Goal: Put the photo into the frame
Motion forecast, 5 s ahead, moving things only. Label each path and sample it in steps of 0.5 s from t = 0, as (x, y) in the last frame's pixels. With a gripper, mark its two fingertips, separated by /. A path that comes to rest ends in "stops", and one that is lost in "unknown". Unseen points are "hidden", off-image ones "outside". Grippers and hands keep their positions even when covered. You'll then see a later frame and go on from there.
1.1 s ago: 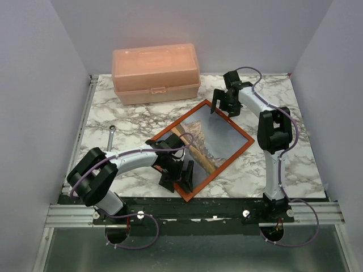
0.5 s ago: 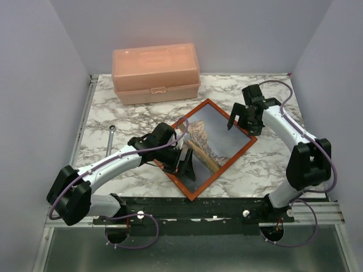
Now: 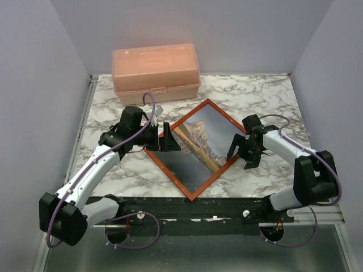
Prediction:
robot's left gripper: (167, 147)/(181, 148) (162, 145)/(176, 145) (151, 145)/(166, 141) (148, 153)/(164, 147) (157, 159)/(173, 155) (167, 177)/(182, 173) (170, 179)/(185, 173) (163, 167)/(178, 161) (140, 143)/(150, 135) (111, 130)/(128, 124) (106, 131)/(126, 126)
robot's right gripper: (228, 160)/(244, 168) (227, 160)/(233, 162) (236, 149)/(241, 150) (228, 141)/(245, 146) (227, 143)/(242, 151) (228, 137)/(243, 144) (224, 129)/(238, 136) (227, 133)/(242, 140) (236, 125)/(252, 133) (254, 130)/(271, 137) (254, 134)/(273, 139)

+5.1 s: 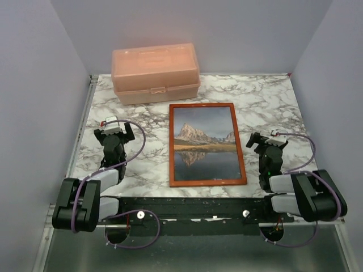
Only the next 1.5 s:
robot's right gripper: (253, 133)/(272, 138) (249, 124)/(266, 128) stops

